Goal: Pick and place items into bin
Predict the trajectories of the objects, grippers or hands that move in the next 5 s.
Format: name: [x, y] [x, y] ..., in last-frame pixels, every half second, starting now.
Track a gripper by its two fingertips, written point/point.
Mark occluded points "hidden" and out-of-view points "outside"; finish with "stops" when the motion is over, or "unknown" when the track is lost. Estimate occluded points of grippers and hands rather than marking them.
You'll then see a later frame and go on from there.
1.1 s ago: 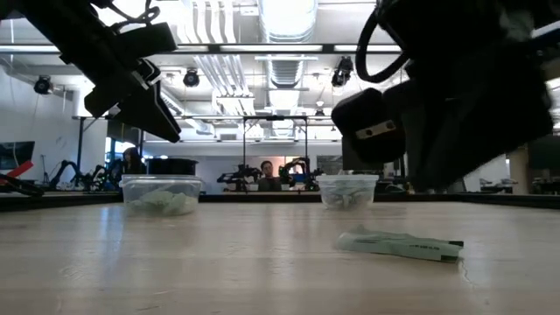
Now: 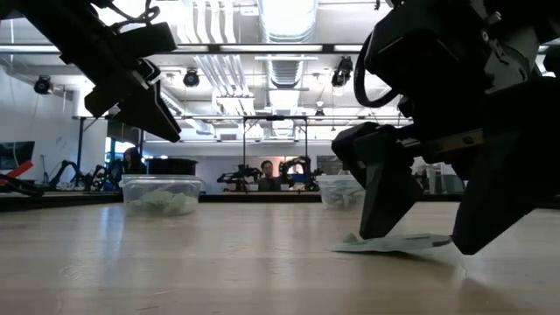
pale green paper wrapper: [394, 242] [387, 241] [387, 238] [386, 215] [361, 163] [336, 111] [334, 135] [332, 159] [334, 173] [339, 183] [342, 188]
robot's left gripper: [179, 131]/[178, 137] [179, 131]/[179, 137] [179, 130]/[179, 137] [179, 131]/[179, 138] [180, 131]/[180, 137] [180, 131]/[179, 137] [180, 131]/[180, 137] [180, 131]/[180, 137] [181, 130]/[180, 137] [211, 79]/[216, 84] [219, 15]/[217, 14]
robot's right gripper: [458, 254]/[375, 247] [440, 261]/[384, 253] [424, 249]/[407, 247] [413, 238]/[408, 237] [362, 129]/[360, 128] [341, 113]/[341, 113] [342, 139]/[343, 139] [335, 163]/[335, 162] [333, 161]/[334, 157] [327, 120]/[328, 118] [387, 63]/[384, 66]

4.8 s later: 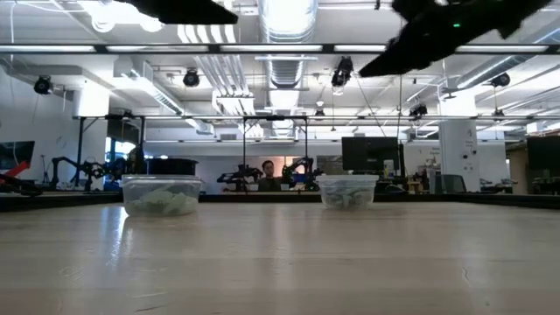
robot's left gripper: [239, 21]/[237, 21] [177, 23]/[175, 18] [147, 57]/[144, 52] [145, 70]/[141, 66] [146, 88]/[139, 83] [147, 96]/[140, 93] [148, 104]/[140, 101] stops
robot's right gripper: [358, 75]/[356, 77] [421, 52]/[417, 56] [440, 69]/[432, 75] [445, 74]/[436, 79] [439, 83]/[433, 87] stops

